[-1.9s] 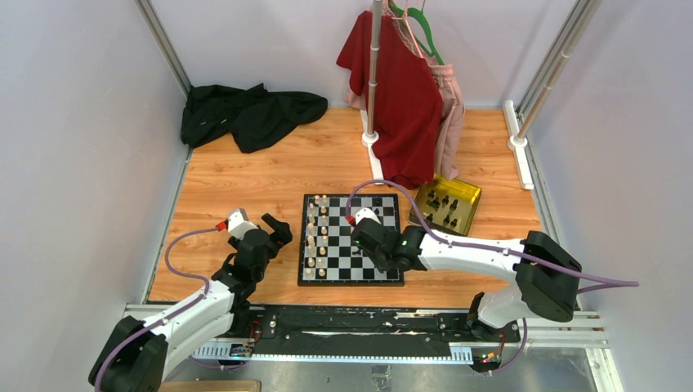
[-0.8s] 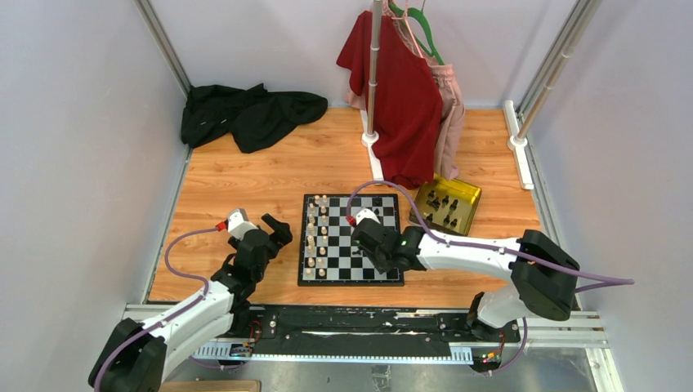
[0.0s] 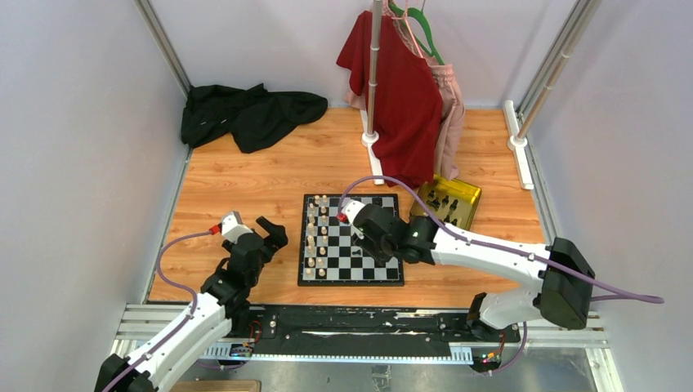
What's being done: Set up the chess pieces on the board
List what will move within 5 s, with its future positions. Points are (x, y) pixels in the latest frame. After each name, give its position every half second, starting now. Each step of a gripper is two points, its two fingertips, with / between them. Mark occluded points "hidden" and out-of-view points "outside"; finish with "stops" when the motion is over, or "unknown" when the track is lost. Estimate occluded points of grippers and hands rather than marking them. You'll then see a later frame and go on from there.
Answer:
robot's right gripper: (372, 253)/(376, 247) (359, 260)/(360, 253) (353, 263)/(354, 256) (353, 260)/(354, 254) (353, 257)/(354, 252) (352, 256)/(353, 252) (352, 254)/(352, 253) (351, 254)/(352, 253) (356, 253)/(356, 253) (359, 267)/(359, 266) (371, 273)/(371, 272)

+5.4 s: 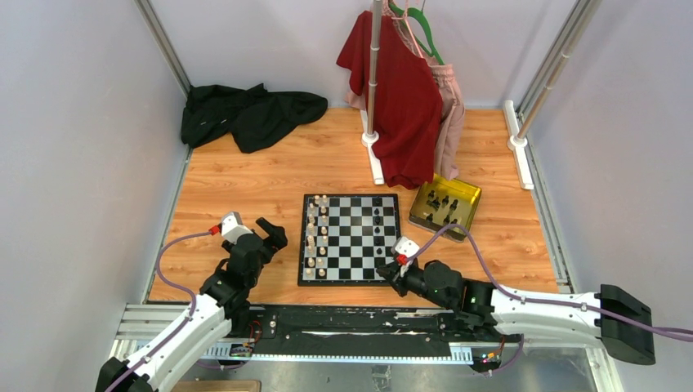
robot's right gripper: (377, 268)/(377, 268) (380, 267)/(380, 267) (376, 269)/(376, 269) (373, 270)/(374, 270) (372, 269)/(373, 269) (371, 272)/(372, 272) (374, 270)/(376, 268) (374, 269)/(377, 267) (381, 268)/(384, 266) (403, 245)/(411, 242) (431, 203)/(440, 202)

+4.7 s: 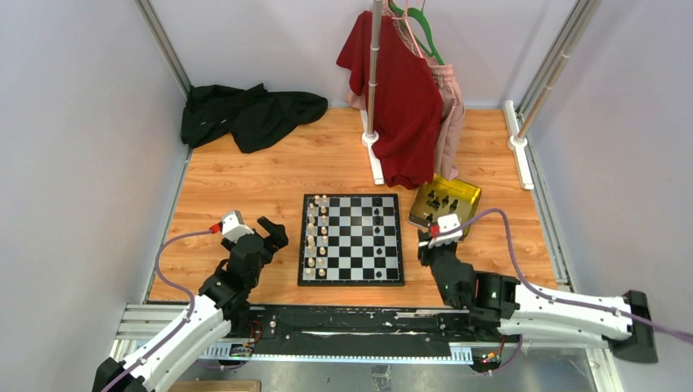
robot's left gripper: (257, 239)/(282, 225) (259, 225)/(285, 212) (264, 214)/(291, 203) stops
robot's right gripper: (419, 228)/(427, 226) (436, 198)/(444, 197) (445, 200)/(455, 201) (450, 196)/(460, 198) (450, 196)/(459, 198) (453, 199)/(455, 200) (456, 191)/(459, 192) (443, 193)/(445, 193) (411, 213)/(414, 212) (395, 226)/(398, 225) (387, 232)/(389, 231)

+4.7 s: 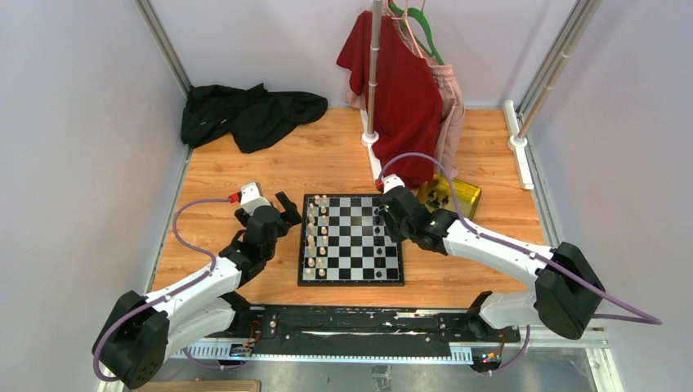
robot's right gripper: (389, 229)/(392, 228) (387, 234)/(389, 233) (385, 235)/(389, 234) (385, 235)/(393, 231) (397, 215)/(405, 212) (428, 195)/(436, 195) (430, 184)/(438, 185) (429, 189)/(437, 189) (430, 191)/(433, 191) (431, 188)/(433, 188) (430, 180)/(432, 180)

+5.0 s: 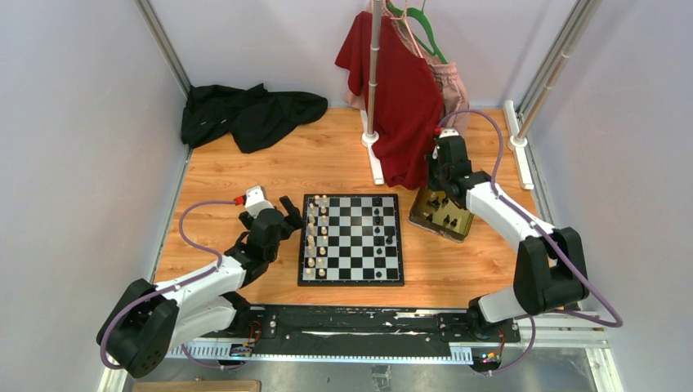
robot's right gripper: (429, 180)/(431, 180) (407, 188)/(409, 188) (394, 192)/(395, 191) (388, 196)/(389, 196) (385, 198)/(387, 198) (383, 199)/(389, 196) (399, 188)/(406, 186) (433, 201)/(439, 201) (434, 205)/(439, 204) (433, 198)/(438, 198) (434, 198)/(437, 198)

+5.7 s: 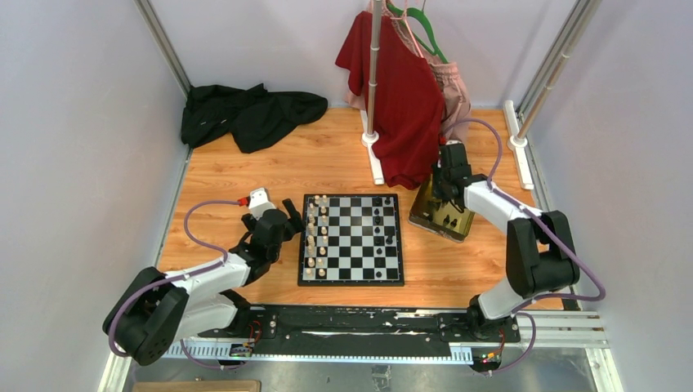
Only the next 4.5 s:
black chess piece: (436, 196) hidden hidden hidden (389, 209) stops
robot's right gripper: (436, 191)/(437, 191) (423, 194)/(424, 194) (402, 207)/(403, 207) (391, 208)/(392, 208) (387, 208)/(388, 208) (385, 209)/(387, 208) (379, 206)/(385, 204) (392, 198)/(399, 195) (438, 199)/(448, 199) (440, 202)/(451, 202)

